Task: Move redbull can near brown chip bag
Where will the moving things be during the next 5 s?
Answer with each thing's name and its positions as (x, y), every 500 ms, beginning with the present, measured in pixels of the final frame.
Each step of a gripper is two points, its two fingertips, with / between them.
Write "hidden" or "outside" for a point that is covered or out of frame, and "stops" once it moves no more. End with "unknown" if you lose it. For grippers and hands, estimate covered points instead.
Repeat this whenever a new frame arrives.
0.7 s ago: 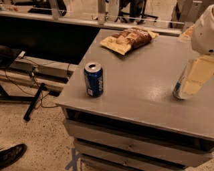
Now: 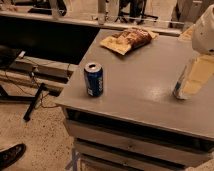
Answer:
silver Red Bull can: (188, 81) (188, 81) (188, 81) (188, 81) (188, 81) (185, 79) (178, 73) (183, 63) (184, 57) (179, 52) (163, 43)
robot gripper with yellow fingers: (183, 96)/(180, 39) (194, 91)/(197, 40) (205, 86)/(213, 42) (198, 90)/(213, 50) (191, 94)/(213, 58) (175, 85)/(192, 59) (168, 72)/(178, 61) (172, 63)/(181, 52) (173, 57)/(183, 46) (169, 51)/(179, 41) (154, 42)/(165, 34)

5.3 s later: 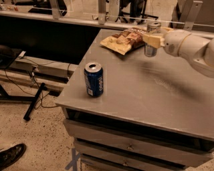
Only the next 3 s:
silver Red Bull can: (152, 39) (143, 39) (135, 39) (134, 41) (133, 42) stops
robot gripper with yellow fingers: (143, 37)/(153, 30) (135, 37)/(145, 30) (127, 37)/(137, 31) (123, 41)/(142, 30) (120, 44)/(146, 30) (127, 45)/(154, 28) (145, 44)/(172, 21)

